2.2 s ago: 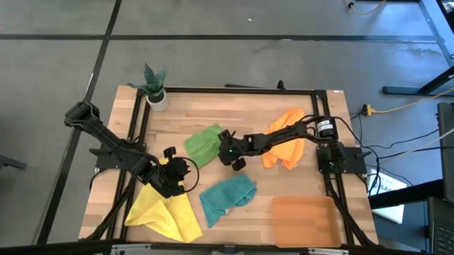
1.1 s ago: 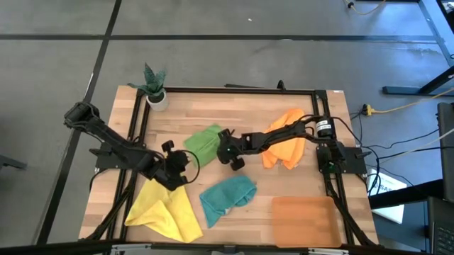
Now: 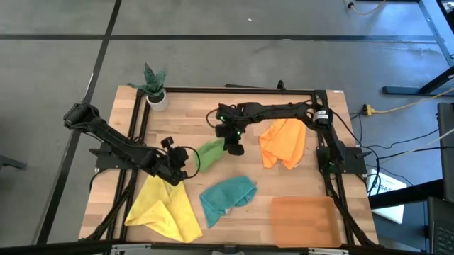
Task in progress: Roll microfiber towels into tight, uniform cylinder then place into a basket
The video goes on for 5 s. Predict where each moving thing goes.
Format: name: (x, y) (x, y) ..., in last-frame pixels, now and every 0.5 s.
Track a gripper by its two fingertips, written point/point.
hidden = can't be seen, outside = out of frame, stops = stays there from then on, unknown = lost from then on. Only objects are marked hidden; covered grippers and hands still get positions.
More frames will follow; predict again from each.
green microfiber towel: (210, 153) (215, 146) (218, 141) (219, 141) (218, 141) (218, 140) stops
robot's left gripper: (187, 154)/(188, 156) (191, 155)/(192, 158) (194, 152)/(195, 155) (204, 142)/(205, 145) (203, 138)/(204, 141) stops
robot's right gripper: (224, 150)/(224, 150) (226, 142)/(226, 142) (226, 138)/(226, 137) (225, 138)/(225, 138) (225, 138)/(225, 137) (222, 138)/(223, 135) (222, 135)/(221, 129) (222, 143)/(219, 136) (224, 141)/(222, 134) (223, 140)/(221, 134) (226, 146)/(223, 139)

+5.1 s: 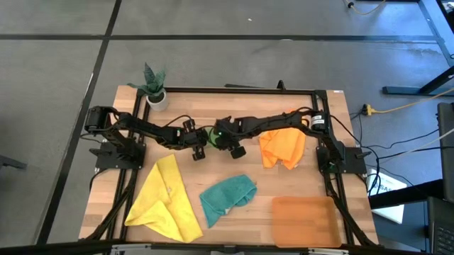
green microfiber towel: (216, 137) (215, 136) (214, 135) (214, 136) (213, 146) (212, 154) stops
robot's left gripper: (203, 137)/(204, 140) (204, 138)/(204, 141) (204, 139)/(204, 141) (205, 143)/(205, 145) (205, 156)/(206, 159) (206, 162)/(206, 165) (208, 162)/(208, 165) (208, 160)/(209, 163) (197, 160)/(197, 163) stops
robot's right gripper: (226, 144)/(223, 137) (226, 143)/(223, 136) (223, 133)/(223, 132) (223, 135)/(223, 134) (226, 147)/(226, 147) (226, 154)/(226, 154) stops

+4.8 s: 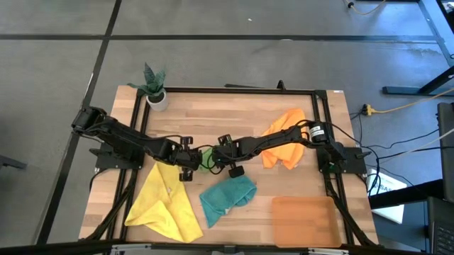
green microfiber towel: (211, 157) (211, 157) (210, 158) (210, 158) (210, 158) (213, 157) (218, 157) (228, 157) (242, 165) (255, 174) (269, 183)
robot's left gripper: (196, 159)/(196, 161) (196, 162)/(196, 165) (197, 159)/(197, 162) (198, 156)/(197, 159) (202, 157)/(202, 159) (206, 158)/(206, 158) (212, 157)/(212, 157) (221, 163)/(221, 163) (235, 174)/(235, 174) (251, 180)/(251, 180) (267, 187)/(267, 187)
robot's right gripper: (225, 157)/(224, 156) (225, 156)/(224, 156) (225, 155)/(224, 155) (225, 156)/(224, 155) (225, 156)/(225, 155) (226, 153)/(225, 152) (227, 153)/(227, 152) (234, 154)/(234, 153) (247, 167)/(247, 167) (258, 171)/(258, 171) (274, 178)/(274, 177)

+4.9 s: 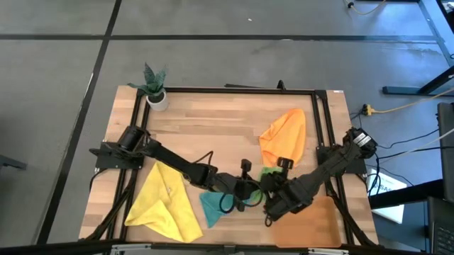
green microfiber towel: (267, 181) (278, 188) (285, 193) (292, 198) (296, 200) (295, 203) (296, 211) (296, 219) (296, 225) (296, 226) (297, 230)
robot's left gripper: (264, 186)/(264, 186) (272, 189)/(272, 189) (279, 197)/(279, 197) (287, 203)/(287, 203) (286, 202)/(286, 202) (284, 205)/(284, 205) (282, 210)/(282, 210) (282, 210)/(282, 210) (280, 214)/(280, 214) (282, 212)/(280, 215) (273, 207)/(271, 210)
robot's right gripper: (270, 177)/(271, 176) (283, 185)/(283, 185) (287, 190)/(288, 190) (299, 199)/(300, 199) (302, 199)/(302, 198) (299, 203)/(299, 203) (302, 214)/(302, 214) (301, 227)/(301, 227) (303, 232)/(303, 231) (304, 233)/(305, 232) (304, 238)/(304, 237)

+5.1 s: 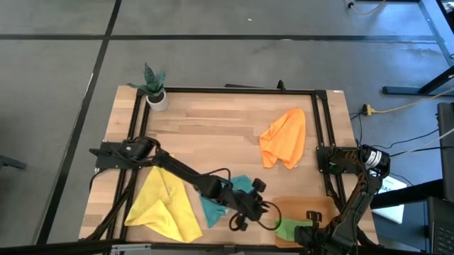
robot's left gripper: (268, 208)/(267, 210) (257, 215)/(255, 217) (257, 215)/(255, 217) (256, 215)/(255, 217) (257, 214)/(255, 216) (252, 217)/(251, 219) (250, 215)/(249, 217) (234, 205)/(233, 207) (212, 212)/(212, 214) (219, 212)/(219, 214) (221, 209)/(220, 211)
robot's right gripper: (304, 238)/(304, 237) (306, 243)/(306, 242) (307, 244)/(307, 241) (310, 247)/(309, 238) (299, 232)/(298, 223) (284, 221)/(285, 213) (284, 228)/(285, 220) (275, 213)/(277, 205) (252, 208)/(253, 199) (240, 207)/(240, 198) (242, 210)/(242, 201)

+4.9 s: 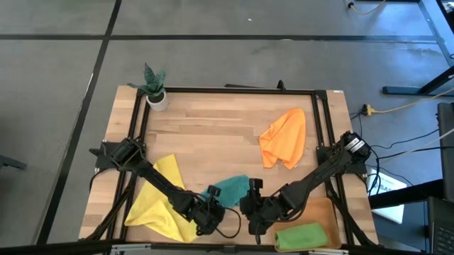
teal microfiber towel: (226, 198) (226, 198) (226, 197) (228, 193) (226, 191) (221, 190) (218, 189) (212, 186) (209, 184) (210, 182) (212, 177)
robot's left gripper: (220, 208)/(220, 211) (220, 212)/(219, 213) (216, 207)/(216, 207) (213, 192)/(213, 192) (213, 180)/(213, 180) (211, 180)/(211, 180) (211, 181)/(211, 181) (207, 176)/(207, 176) (205, 169)/(205, 169) (202, 167)/(202, 167) (196, 164)/(196, 164)
robot's right gripper: (242, 210)/(242, 201) (242, 209)/(242, 201) (243, 209)/(243, 200) (251, 200)/(251, 191) (244, 196)/(244, 188) (229, 194)/(229, 186) (225, 185)/(225, 178) (227, 183)/(228, 176) (228, 188)/(228, 180) (230, 184)/(230, 184) (240, 166)/(240, 166)

